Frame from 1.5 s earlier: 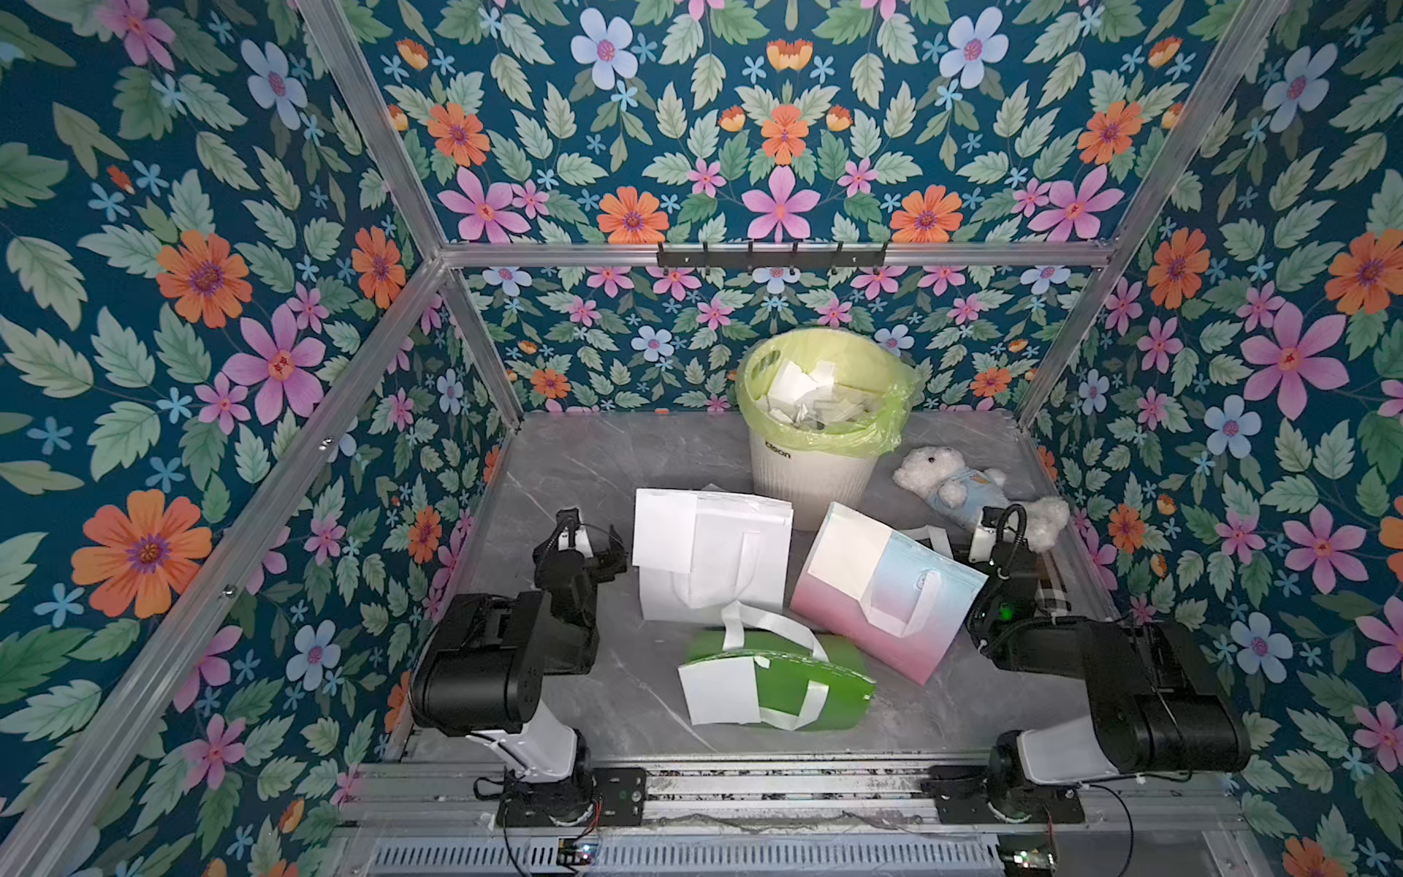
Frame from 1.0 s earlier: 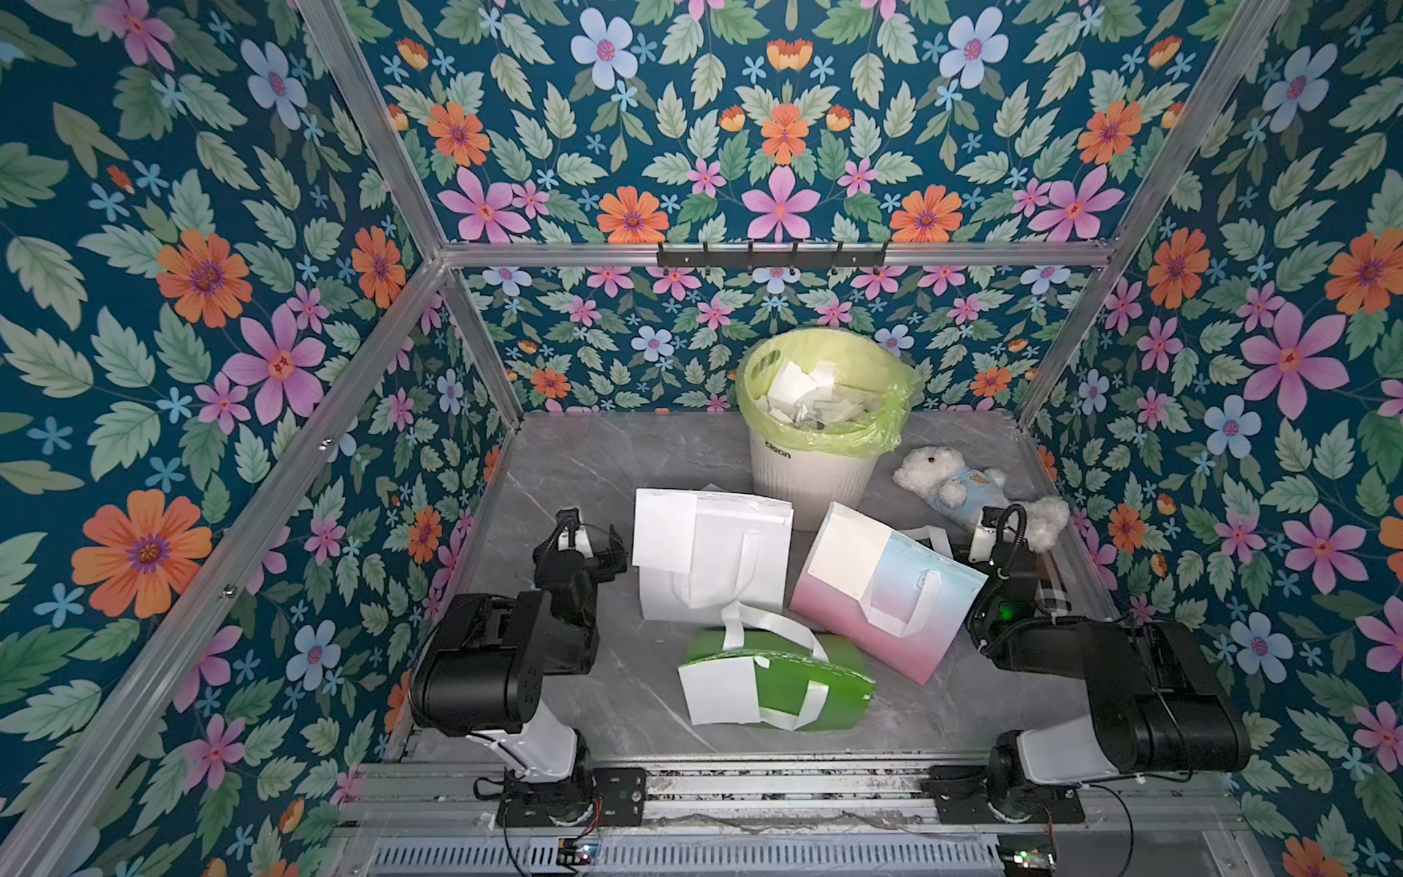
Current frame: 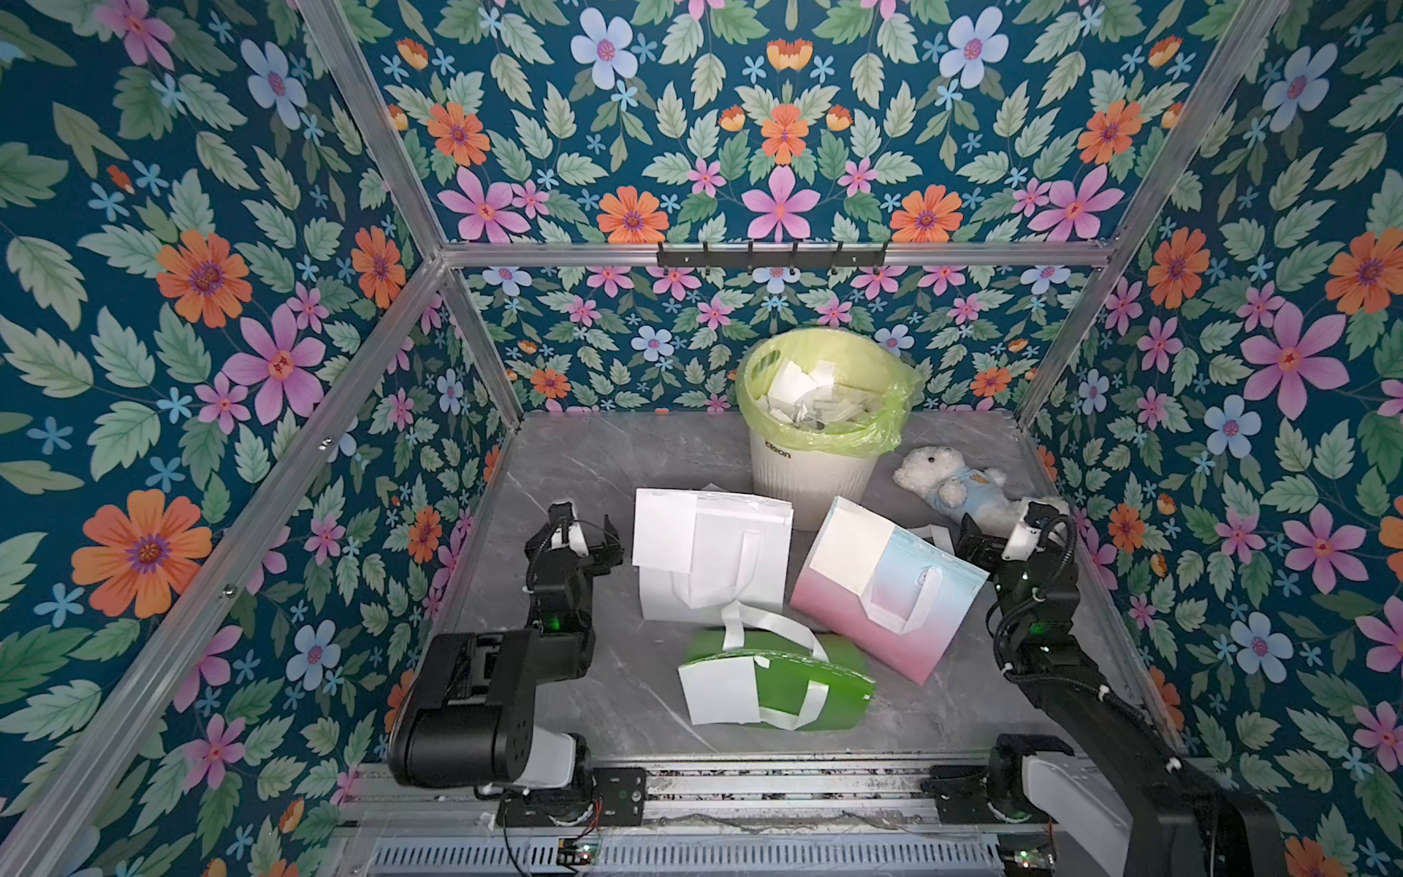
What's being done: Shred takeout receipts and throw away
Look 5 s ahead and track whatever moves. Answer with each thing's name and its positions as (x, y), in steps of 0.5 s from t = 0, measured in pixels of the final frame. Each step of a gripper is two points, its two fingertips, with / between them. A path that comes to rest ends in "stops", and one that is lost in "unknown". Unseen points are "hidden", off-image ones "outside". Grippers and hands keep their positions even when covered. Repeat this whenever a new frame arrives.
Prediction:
robot's left gripper: (549, 526)/(604, 519) (540, 515)/(587, 486) (603, 544)/(643, 528) (628, 584)/(656, 570) (635, 569)/(656, 557) (632, 566)/(655, 554) (636, 559)/(654, 550) (642, 553)/(655, 549) (652, 538)/(660, 535) (657, 525)/(659, 524) (648, 508)/(649, 508)
robot's right gripper: (965, 517)/(1023, 528) (996, 502)/(1053, 527) (858, 488)/(906, 471) (757, 503)/(788, 470) (732, 507)/(756, 479) (732, 515)/(752, 490) (730, 517)/(748, 494) (730, 517)/(747, 495) (729, 515)/(739, 500) (732, 510)/(734, 507) (738, 501)/(740, 499)

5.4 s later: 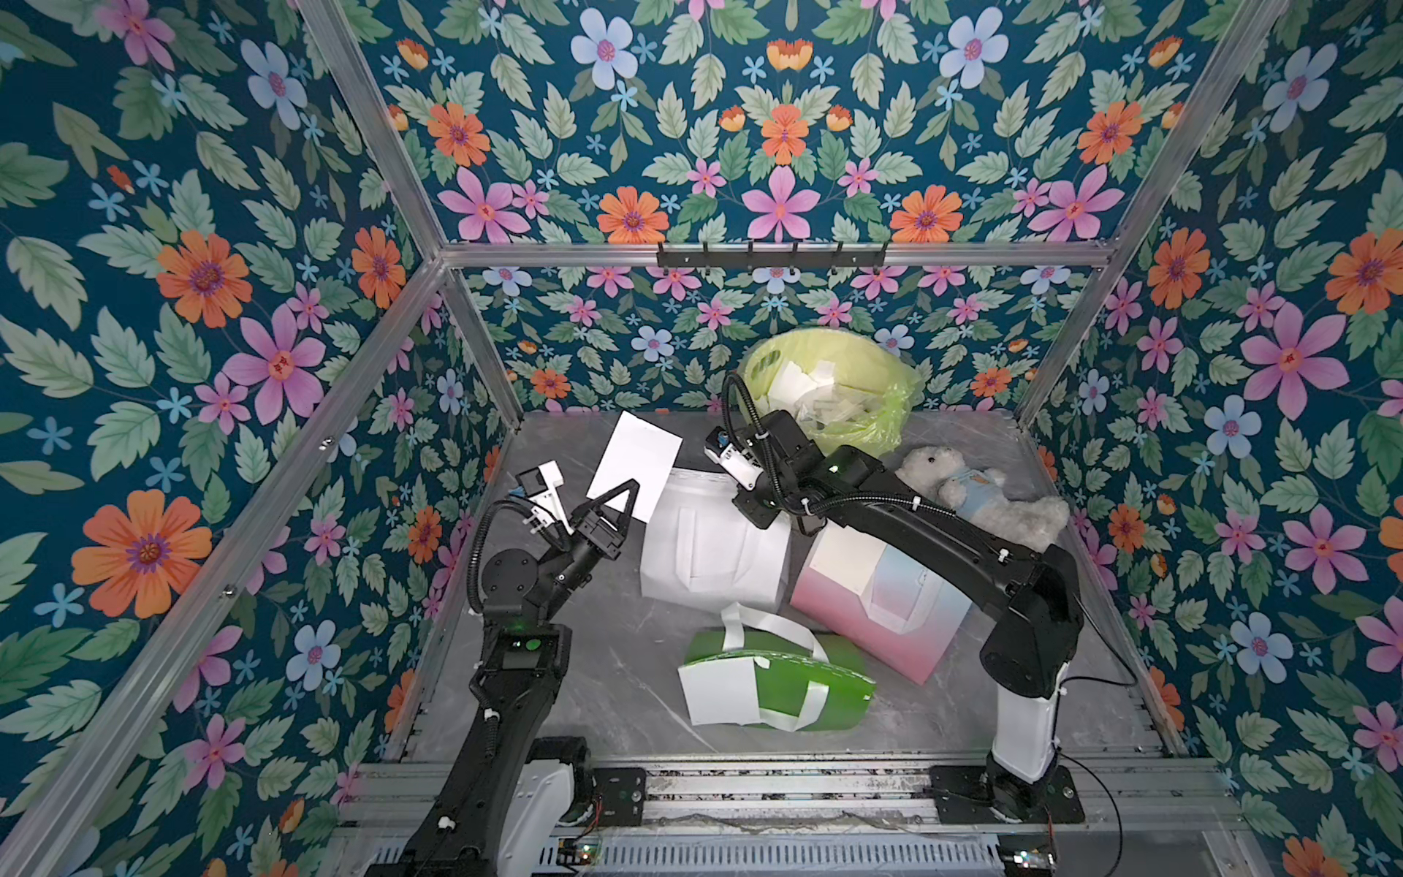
first white receipt: (636, 467) (634, 460) (730, 469) (767, 493) (772, 515) stops
robot's left gripper: (636, 483)/(636, 483) (636, 478)/(637, 478) (727, 491)/(727, 491) (748, 510)/(748, 511) (753, 528)/(753, 529) (756, 531)/(756, 532) (750, 510)/(757, 544) (760, 508)/(765, 527) (769, 522)/(769, 524) (772, 513)/(772, 514) (776, 497)/(776, 498)
robot's right gripper: (744, 493)/(745, 491) (742, 502)/(771, 464) (797, 515)/(830, 459) (799, 526)/(824, 464) (785, 521)/(795, 483) (785, 521)/(788, 506) (786, 523)/(787, 519) (781, 525)/(781, 521) (780, 523)/(781, 519) stops

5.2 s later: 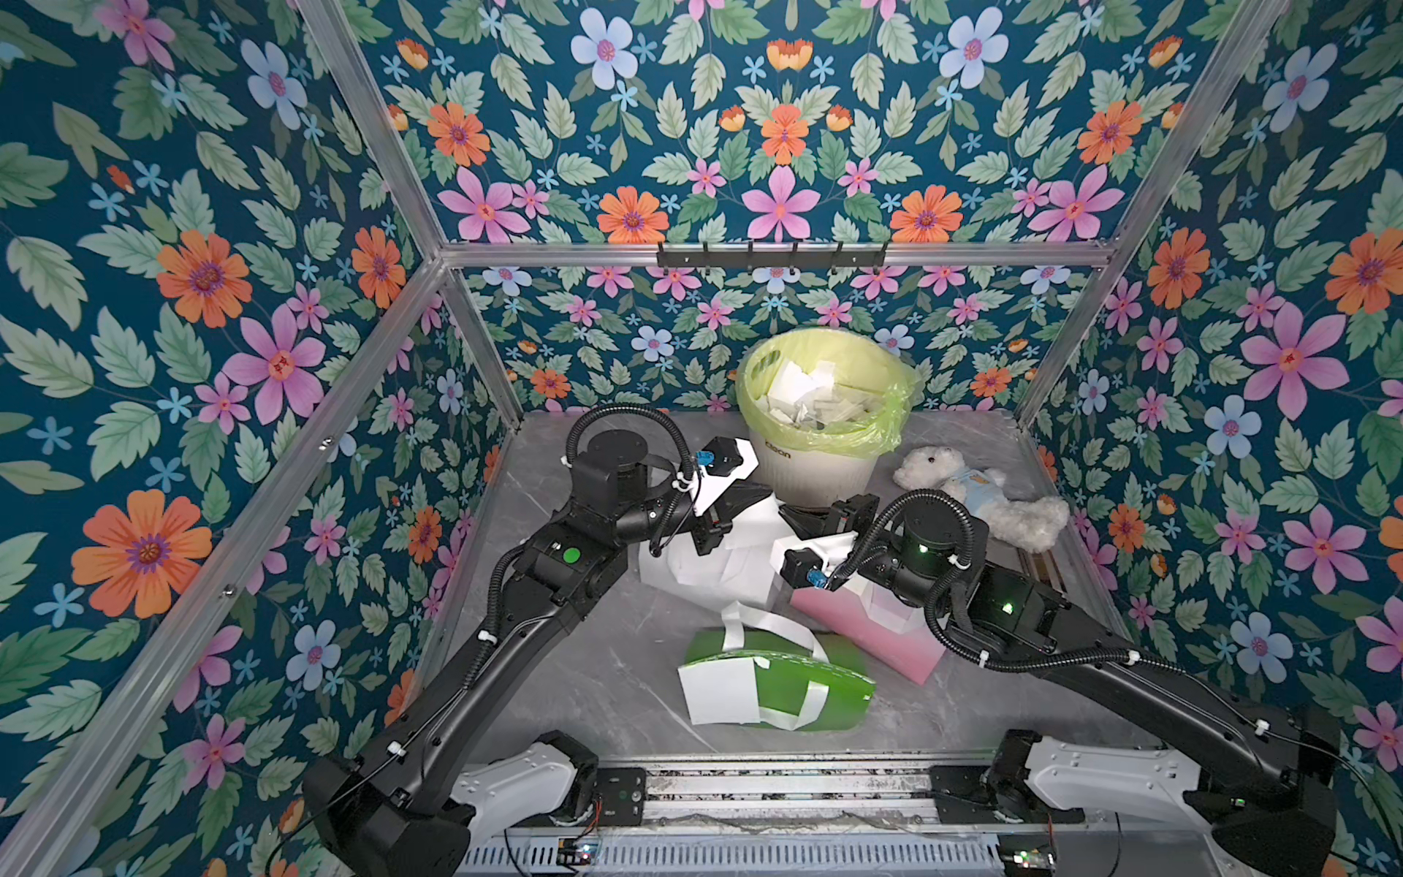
first white receipt: (774, 515) (772, 509) (767, 511) (767, 513) (767, 513) (767, 514) (767, 515) (766, 511) (764, 504) (761, 497) (779, 459)
robot's left gripper: (771, 490)/(772, 491) (763, 500)/(764, 501) (758, 506)/(758, 507) (764, 512)/(764, 513) (763, 514)/(764, 515) (763, 515)/(763, 517) (765, 516)/(765, 517) (776, 498)/(776, 499) (761, 460)/(762, 461) (727, 414)/(727, 414) (706, 400)/(707, 400)
robot's right gripper: (781, 512)/(781, 509) (776, 506)/(787, 475) (777, 522)/(790, 484) (765, 514)/(769, 500) (764, 511)/(767, 501) (764, 512)/(767, 501) (769, 516)/(771, 506) (767, 496)/(768, 492) (773, 491)/(774, 488) (783, 502)/(785, 498) (820, 458)/(823, 454)

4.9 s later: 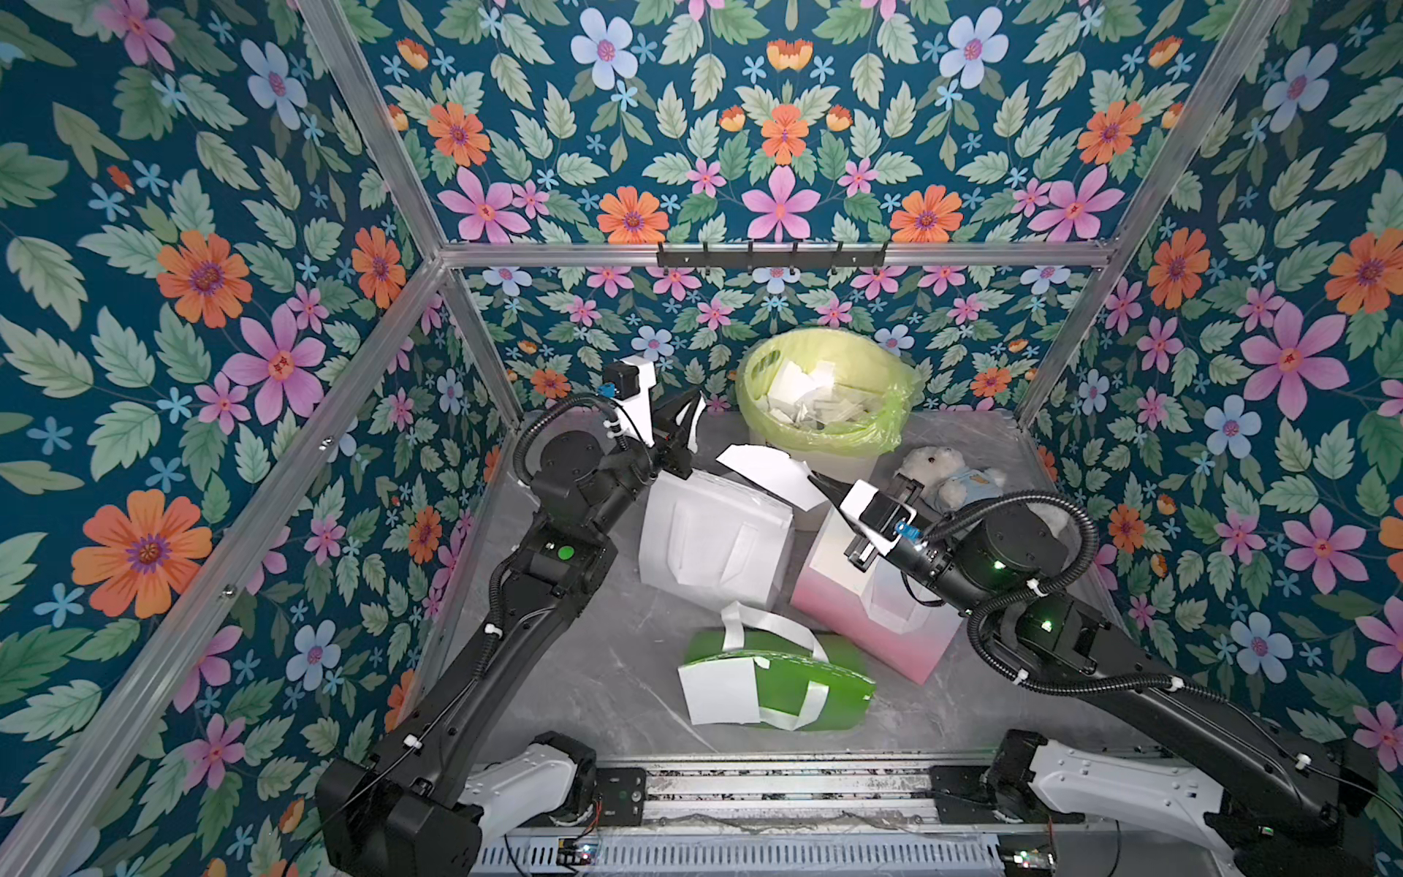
first white receipt: (772, 476) (816, 405) (856, 377) (882, 381) (875, 386) (850, 430) (834, 449) stops
small white receipt scrap: (693, 423) (732, 419) (773, 393) (803, 375) (807, 408) hidden hidden hidden hidden hidden hidden
robot's left gripper: (699, 393)/(700, 393) (732, 392)/(733, 393) (788, 341)/(789, 341) (818, 333)/(824, 335) (805, 327)/(830, 339) (798, 357)/(821, 405) (821, 409)/(826, 437) (827, 435)/(827, 437) stops
robot's right gripper: (810, 476)/(811, 473) (851, 407)/(853, 407) (877, 381)/(879, 381) (905, 389)/(908, 389) (896, 393)/(899, 393) (875, 431)/(878, 429) (857, 448)/(859, 445) (846, 461)/(866, 436) (837, 445)/(876, 401) (868, 449)/(893, 396) (855, 446)/(869, 401)

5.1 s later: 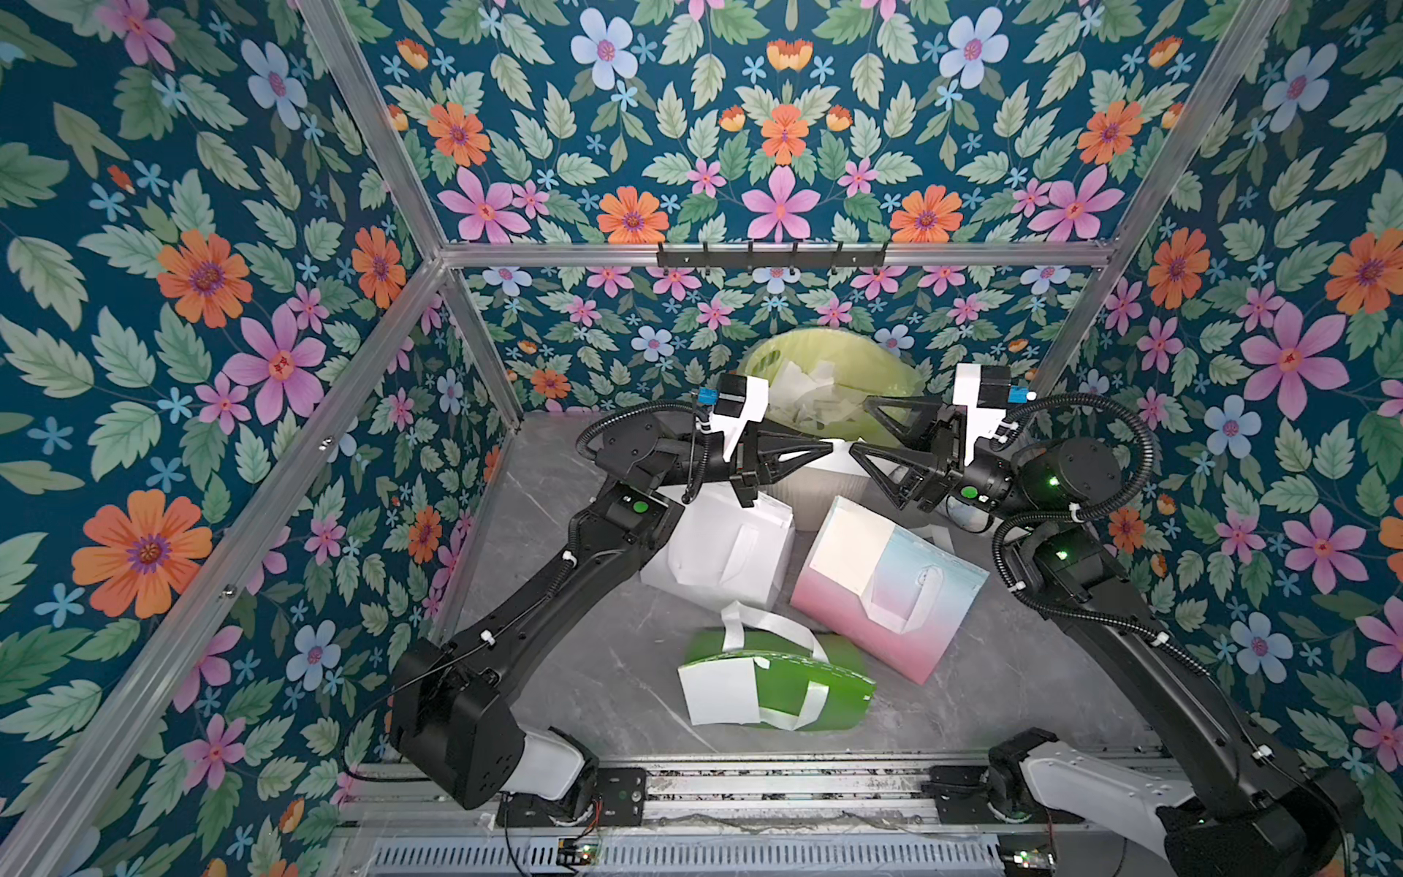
first white receipt: (840, 456) (837, 447) (829, 417) (824, 384) (815, 371) (812, 390) stops
robot's left gripper: (831, 445)/(831, 446) (832, 444)/(832, 445) (829, 425)/(829, 425) (817, 368)/(818, 369) (812, 334)/(813, 335) (805, 345)/(825, 357) (790, 327)/(817, 341) (762, 348)/(794, 362) (716, 418)/(751, 430) (660, 487)/(695, 493) (635, 512)/(672, 513)
robot's right gripper: (854, 445)/(867, 402) (845, 426)/(847, 414) (824, 371)/(826, 370) (865, 337)/(867, 338) (830, 340)/(835, 341) (825, 344)/(854, 346) (870, 371)/(905, 368) (862, 443)/(897, 426) (846, 526)/(875, 490) (816, 622)/(831, 563) (796, 669)/(799, 607)

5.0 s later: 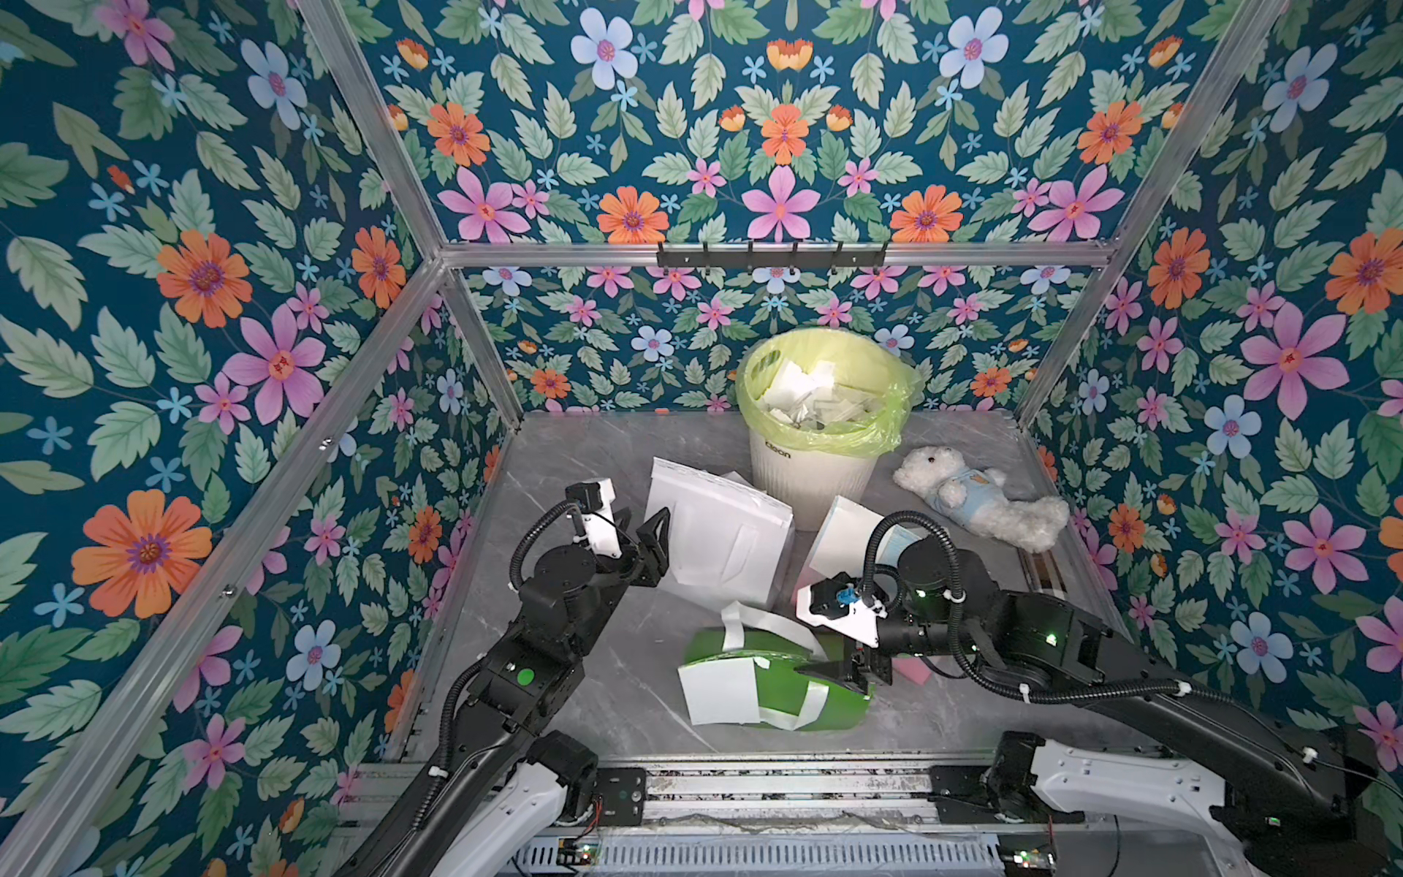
green bag with white handles: (778, 673) (778, 673) (776, 666) (774, 657) (772, 649) stops
second white receipt: (719, 691) (719, 687) (723, 663) (729, 631) (734, 603) (734, 603) (734, 605) (736, 605) (739, 609) (737, 612) (722, 616)
robot's left gripper: (635, 512)/(672, 513) (625, 521)/(661, 520) (624, 528)/(658, 527) (660, 575)/(689, 575) (684, 616)/(703, 615) (698, 634)/(711, 632) (706, 614)/(715, 616) (716, 609)/(722, 612) (737, 601)/(738, 602) (731, 579)/(735, 580) (730, 572)/(730, 572)
robot's right gripper: (796, 669)/(799, 607) (776, 669)/(779, 630) (775, 628)/(776, 625) (788, 591)/(790, 589) stops

